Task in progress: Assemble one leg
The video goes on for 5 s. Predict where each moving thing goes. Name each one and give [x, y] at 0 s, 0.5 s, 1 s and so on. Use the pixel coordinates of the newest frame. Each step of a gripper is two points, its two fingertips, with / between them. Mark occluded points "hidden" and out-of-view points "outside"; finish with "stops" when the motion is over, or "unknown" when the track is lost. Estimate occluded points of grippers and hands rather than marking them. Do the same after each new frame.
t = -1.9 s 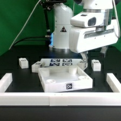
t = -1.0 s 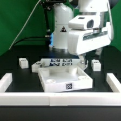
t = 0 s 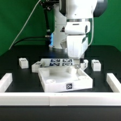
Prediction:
white square tabletop: [64, 78] [64, 78] [64, 78] [64, 78] [64, 78] [64, 78] [63, 79] [65, 79] [77, 81] [88, 82] [88, 83]
gripper: [78, 68]/[81, 63] [77, 68]/[74, 63] [75, 68]/[72, 64] [66, 70]/[63, 65] [66, 74]/[63, 69] [65, 73]/[63, 70] [64, 72]/[64, 71] [67, 72]/[67, 71] [81, 74]/[80, 73] [90, 76]/[90, 75] [90, 77]/[89, 74]

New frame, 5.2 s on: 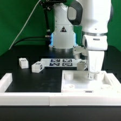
gripper: [90, 77]/[89, 73] [91, 79]/[89, 72] [89, 69]/[90, 64] [89, 68]/[91, 63] [86, 65]/[98, 62] [89, 64]/[105, 63] [88, 63]/[103, 63] [88, 62]/[104, 62] [88, 62]/[103, 61] [88, 65]/[103, 64] [88, 66]/[103, 65]

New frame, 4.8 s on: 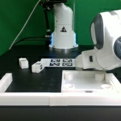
white table leg: [96, 65] [96, 65] [96, 64] [97, 56] [98, 53] [99, 52] [103, 52] [103, 53] [101, 60] [107, 63] [105, 64]
gripper: [88, 66]/[102, 65] [92, 65]/[99, 65] [92, 65]/[98, 65] [93, 55]/[100, 55] [96, 54]/[103, 54] [95, 53]/[103, 52] [99, 48]/[107, 47] [99, 50]/[107, 49] [96, 57]/[105, 56] [102, 60]/[110, 59] [100, 60]/[108, 59]

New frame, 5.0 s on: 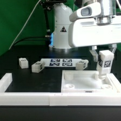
white table leg: [105, 64] [108, 69] [110, 72] [111, 70] [110, 72] [108, 75] [107, 76] stops
gripper: [100, 60]/[108, 59] [101, 64]/[109, 63] [105, 69]/[113, 68] [106, 66]/[115, 66] [103, 67]/[112, 66] [102, 72]/[111, 71] [102, 73]/[111, 72] [97, 73]/[116, 72] [96, 68]/[115, 66] [98, 70]/[117, 67] [98, 72]/[116, 68]

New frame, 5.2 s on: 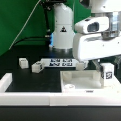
gripper: [101, 71]/[114, 69] [103, 71]/[112, 69] [103, 70]/[113, 71] [105, 69]/[112, 72] [103, 68]/[115, 73] [98, 70]/[120, 72] [98, 73]/[120, 71] [104, 73]/[113, 71] [102, 72]/[112, 72] [103, 72]/[111, 74] [106, 71]/[111, 74]

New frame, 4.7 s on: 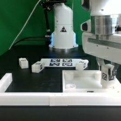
gripper: [104, 71]/[111, 74] [106, 71]/[111, 75] [101, 70]/[119, 75] [99, 72]/outside [104, 73]/[117, 72] [105, 73]/[115, 72] [104, 72]/[113, 74] [105, 71]/[111, 75] [103, 70]/[114, 76] [98, 71]/[119, 75] [97, 73]/[119, 72]

